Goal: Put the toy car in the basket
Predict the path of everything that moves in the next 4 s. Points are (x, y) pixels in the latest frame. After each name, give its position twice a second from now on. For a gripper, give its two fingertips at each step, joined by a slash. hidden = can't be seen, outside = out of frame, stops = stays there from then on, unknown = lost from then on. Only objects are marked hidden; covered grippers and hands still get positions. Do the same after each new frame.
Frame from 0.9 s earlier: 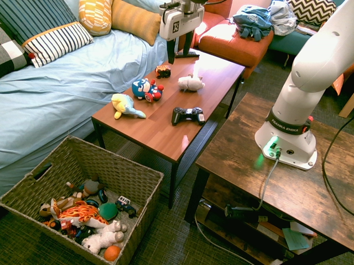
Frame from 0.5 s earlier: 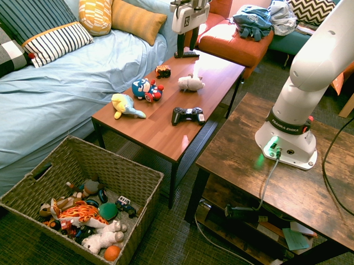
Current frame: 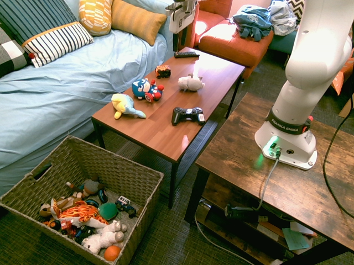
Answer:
orange toy car: (163, 72) (163, 72) (163, 72) (162, 71) (151, 76) (133, 86) (115, 96) (93, 141) (101, 196)
robot gripper: (175, 52)/(183, 45) (165, 63)/(170, 55) (162, 72)/(166, 63) (161, 76)/(163, 67) (151, 81)/(153, 73) (132, 93)/(134, 83) (114, 105)/(115, 92) (89, 150)/(92, 133) (67, 168)/(69, 144)

